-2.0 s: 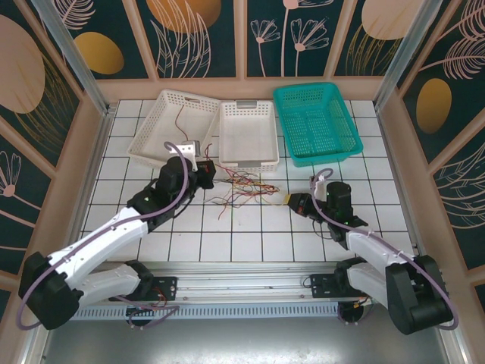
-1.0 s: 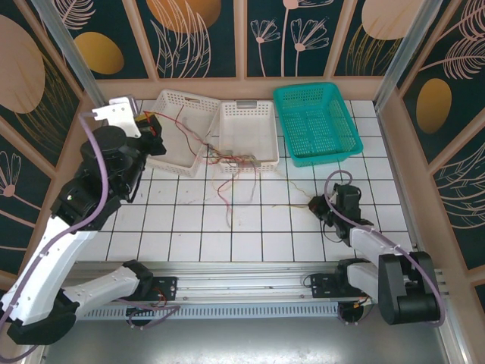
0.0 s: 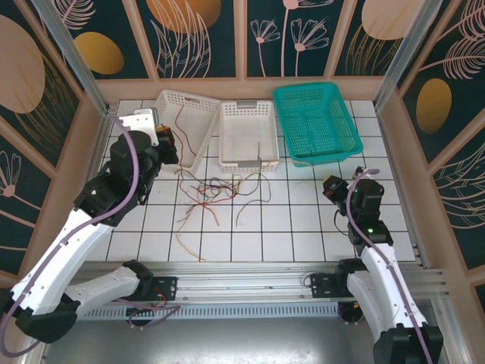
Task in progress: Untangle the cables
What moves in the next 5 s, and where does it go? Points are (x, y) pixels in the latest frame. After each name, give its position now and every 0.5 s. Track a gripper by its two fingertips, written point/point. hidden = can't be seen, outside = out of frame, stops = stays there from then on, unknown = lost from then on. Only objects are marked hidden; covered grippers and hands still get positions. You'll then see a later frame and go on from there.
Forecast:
red cable: (186, 173) (186, 163) (186, 154) (186, 144) (172, 147) (165, 147) (163, 147) stops
yellow cable: (286, 168) (286, 168) (286, 167) (286, 166) (286, 166) (286, 165) (286, 164) (286, 163) (286, 163) (289, 163) (296, 164)
orange cable: (196, 220) (199, 219) (202, 217) (205, 216) (205, 216) (205, 216) (205, 216) (205, 216) (205, 216) (206, 214) (207, 211)
red cable: (214, 199) (218, 199) (222, 198) (226, 197) (229, 199) (230, 200) (230, 200) (230, 201) (230, 202) (229, 203) (225, 203)
black cable: (214, 188) (218, 189) (221, 190) (224, 190) stops
robot's left gripper: (166, 129)/(166, 129) (155, 101)/(155, 101) (152, 88)/(152, 88) (153, 102)/(153, 102) (157, 115)/(157, 115) (154, 120)/(164, 118) (160, 117)/(178, 112) (219, 173)/(236, 174) (241, 183)/(257, 187) (245, 188)/(250, 189) (238, 187)/(238, 187)
robot's right gripper: (327, 179)/(327, 179) (328, 166)/(328, 166) (323, 166)/(323, 166) (322, 169)/(322, 169) (321, 169)/(321, 169) (321, 169)/(321, 169) (320, 167)/(320, 167) (321, 164)/(321, 164) (321, 164)/(321, 164) (322, 164)/(322, 164) (337, 165)/(337, 165)

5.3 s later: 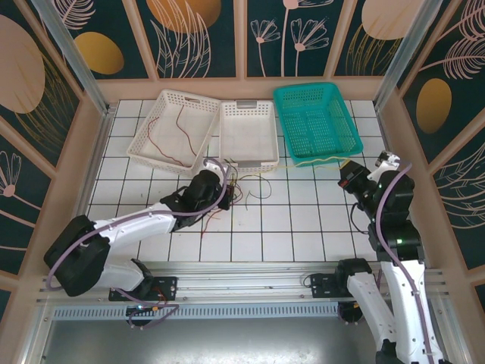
yellow cable: (299, 165) (303, 157) (293, 170) (295, 164) (313, 154) (336, 144) (340, 137) (331, 133) (325, 131) (324, 129) (322, 128)
black cable: (252, 186) (252, 184) (258, 182) (260, 180) (267, 185) (275, 192) (279, 194) stops
red cable: (224, 203) (227, 206) (227, 205) (229, 203) (232, 204) (235, 206) stops
robot's left gripper: (231, 188)/(231, 188) (218, 186)/(224, 187) (220, 193)/(230, 196) (224, 204)/(233, 206) (224, 203)/(224, 203) (208, 190)/(208, 190) (209, 178)/(212, 178) (203, 176)/(213, 176) (199, 183)/(213, 182) (198, 189)/(213, 187) (196, 192)/(212, 191)
robot's right gripper: (346, 162)/(346, 162) (345, 157)/(345, 157) (327, 166)/(327, 166) (332, 158)/(332, 158) (353, 153)/(353, 153) (397, 149)/(397, 149) (374, 129)/(374, 129) (371, 105)/(371, 105) (343, 122)/(343, 122) (333, 132)/(333, 132) (330, 125)/(338, 129)

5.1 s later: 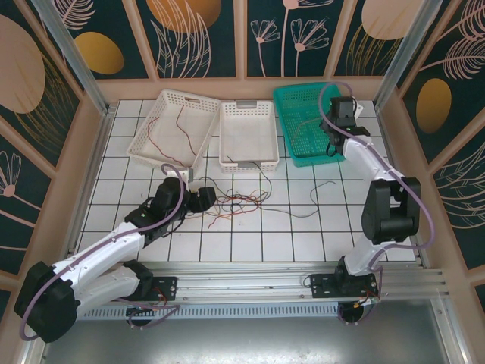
black cable: (279, 194) (279, 194) (279, 194) (279, 194) (279, 194) (276, 195) (267, 194) (260, 188) (256, 180) (263, 167) (279, 148)
orange cable: (208, 208) (208, 208) (208, 208) (208, 208) (208, 208) (208, 208) (208, 207) (211, 205) (213, 203) (214, 199) (213, 196)
red cable: (236, 206) (236, 206) (236, 206) (236, 206) (236, 206) (236, 206) (233, 206) (233, 203) (235, 200) (232, 198) (220, 196)
black cable: (230, 197) (230, 197) (230, 197) (230, 197) (230, 197) (230, 197) (230, 198) (232, 197) (236, 195) (234, 191) (226, 186)
robot's left gripper: (196, 193)/(212, 191) (195, 194)/(213, 192) (195, 196)/(213, 194) (195, 200)/(212, 198) (196, 200)/(213, 197) (198, 202)/(215, 199) (205, 205)/(221, 203) (215, 213)/(230, 212) (223, 216)/(230, 215) (226, 217)/(226, 217) (214, 216)/(214, 216)
robot's right gripper: (330, 121)/(341, 127) (331, 105)/(348, 117) (276, 164)/(294, 168) (269, 207)/(288, 207) (281, 216)/(293, 214) (280, 214)/(281, 213) (261, 199)/(261, 199) (254, 177)/(254, 177) (254, 159)/(254, 159) (266, 142)/(266, 142) (307, 111)/(307, 111)

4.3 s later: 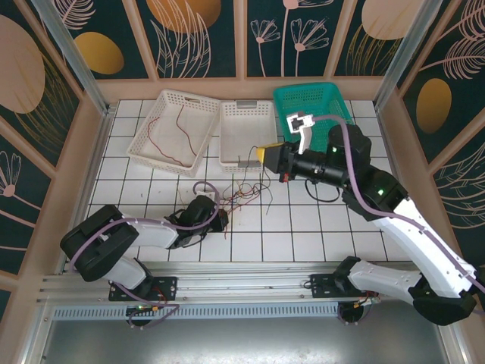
black cable: (256, 174) (272, 156) (289, 138) (314, 129) (339, 142) (313, 140) (314, 147) (313, 147) (312, 147) (310, 147) (316, 145)
orange cable: (214, 201) (213, 197) (211, 193) (215, 192) (252, 202) (282, 213) (282, 213) (282, 213) (282, 213) (283, 213) (278, 216)
red cable: (237, 199) (225, 197) (213, 194) (215, 193) (269, 204) (305, 202) (305, 202) (305, 202) (305, 202) (306, 204) (299, 207)
black cable: (238, 193) (229, 188) (221, 183) (225, 179) (263, 191) (293, 191) (293, 191) (293, 191) (293, 191) (293, 191) (284, 192)
robot's left gripper: (226, 217)/(226, 217) (219, 218)/(219, 218) (199, 210)/(199, 210) (186, 202)/(186, 202) (157, 176)/(157, 176) (191, 182)/(204, 181) (241, 178)/(256, 182) (285, 174)/(299, 182) (299, 178)/(312, 188) (306, 175)/(314, 180) (304, 181)/(304, 181)
robot's right gripper: (258, 151)/(258, 151) (293, 121)/(293, 121) (319, 100)/(319, 100) (357, 86)/(357, 86) (398, 97)/(398, 97) (343, 96)/(343, 96) (331, 100)/(331, 100) (328, 102)/(328, 102) (326, 103)/(326, 103) (323, 104)/(323, 104) (329, 105)/(329, 105)

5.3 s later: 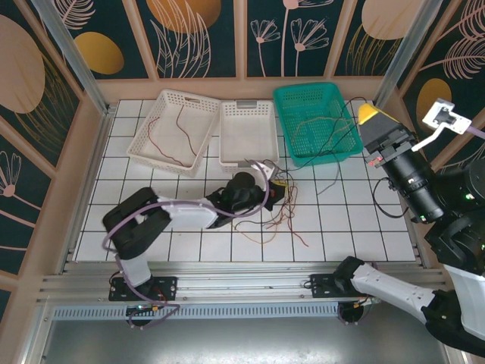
black cable: (326, 143) (329, 138) (327, 138) (331, 131) (337, 121) (269, 114) (268, 119) (261, 120) (257, 134) (248, 141) (244, 142)
orange cable: (269, 220) (244, 210) (204, 202) (192, 202) (189, 204) (187, 205) (187, 206) (187, 207) (187, 207) (189, 208) (198, 207)
red cable: (289, 210) (255, 197) (202, 194) (191, 195) (191, 196) (189, 199) (191, 198) (192, 199) (192, 199) (194, 200) (204, 200)
black cable: (271, 195) (241, 173) (203, 168) (186, 168) (174, 168) (178, 171) (178, 171) (180, 171) (180, 171) (183, 172) (192, 173)
robot's left gripper: (287, 187)/(287, 187) (248, 175)/(248, 175) (194, 163)/(194, 163) (170, 160)/(170, 160) (175, 165)/(175, 165) (179, 168)/(179, 168) (179, 168)/(179, 168) (180, 169)/(180, 169) (181, 169)/(181, 169) (183, 170)/(183, 170) (200, 168)/(200, 168)
robot's right gripper: (361, 106)/(361, 106) (379, 104)/(379, 104) (400, 106)/(400, 106) (422, 112)/(422, 112) (359, 86)/(359, 86) (302, 67)/(302, 67) (272, 75)/(272, 75) (264, 85)/(264, 85) (249, 105)/(249, 105) (241, 119)/(250, 120) (237, 138)/(244, 137)

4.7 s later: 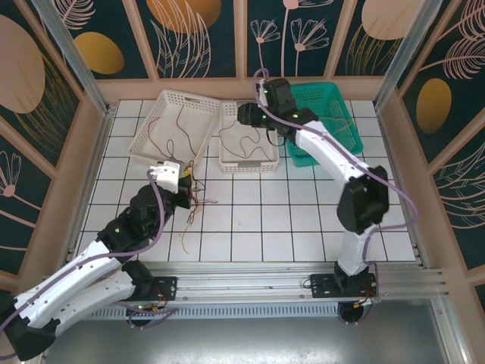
orange cable: (191, 208) (202, 207) (213, 205) (217, 205) (217, 205) (222, 205) (223, 203) (221, 188) (207, 187) (190, 191) (177, 186)
red cable: (196, 201) (209, 199) (222, 198) (227, 197) (227, 197) (234, 195) (241, 195) (252, 194) (267, 196) (284, 197) (298, 199)
black cable: (186, 172) (197, 174) (208, 176) (212, 177) (210, 177) (219, 182) (237, 190) (257, 189) (273, 192) (288, 196) (299, 199)
robot's left gripper: (187, 171)/(187, 171) (208, 166)/(208, 166) (216, 171)/(216, 171) (216, 172)/(216, 172) (215, 172)/(215, 172) (209, 178)/(209, 178) (195, 171)/(195, 171) (183, 168)/(183, 168) (168, 168)/(168, 168) (144, 166)/(144, 166) (164, 141)/(164, 141)
robot's right gripper: (241, 114)/(252, 115) (230, 170)/(235, 167) (226, 178)/(229, 175) (223, 181)/(226, 178) (224, 179)/(224, 179) (234, 179)/(234, 179) (256, 179)/(256, 179) (289, 170)/(289, 170) (331, 172)/(331, 172) (340, 179)/(340, 179) (335, 182)/(335, 182)

